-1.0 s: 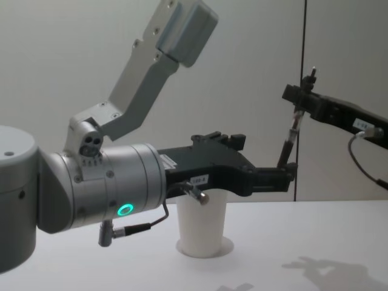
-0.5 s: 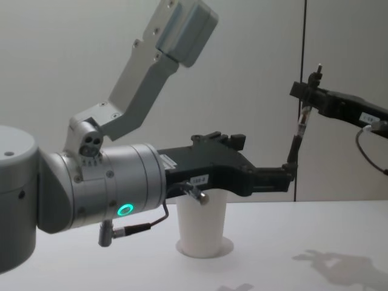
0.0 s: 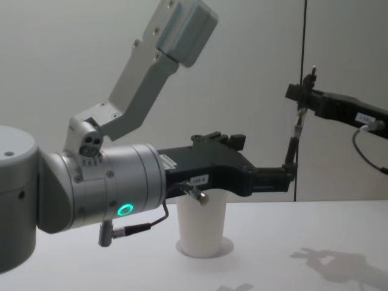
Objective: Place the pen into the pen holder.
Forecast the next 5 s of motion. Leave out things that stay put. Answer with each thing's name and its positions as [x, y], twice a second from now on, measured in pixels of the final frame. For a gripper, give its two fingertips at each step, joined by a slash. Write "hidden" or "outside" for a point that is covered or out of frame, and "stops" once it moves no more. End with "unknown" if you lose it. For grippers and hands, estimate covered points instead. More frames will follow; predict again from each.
black and clear pen: [300, 122] [282, 126] [268, 128] [257, 126] [247, 124] [238, 123] [232, 123] hidden hidden hidden hidden
right gripper: [289, 92]/[296, 91] [272, 96]/[278, 95] [258, 98]/[264, 97] [247, 96]/[254, 95] [238, 94]/[245, 93] [230, 93]/[237, 92] [225, 94]/[231, 93] [220, 100]/[229, 100] [214, 105]/[231, 107] [209, 108]/[234, 110] [208, 109]/[236, 111]

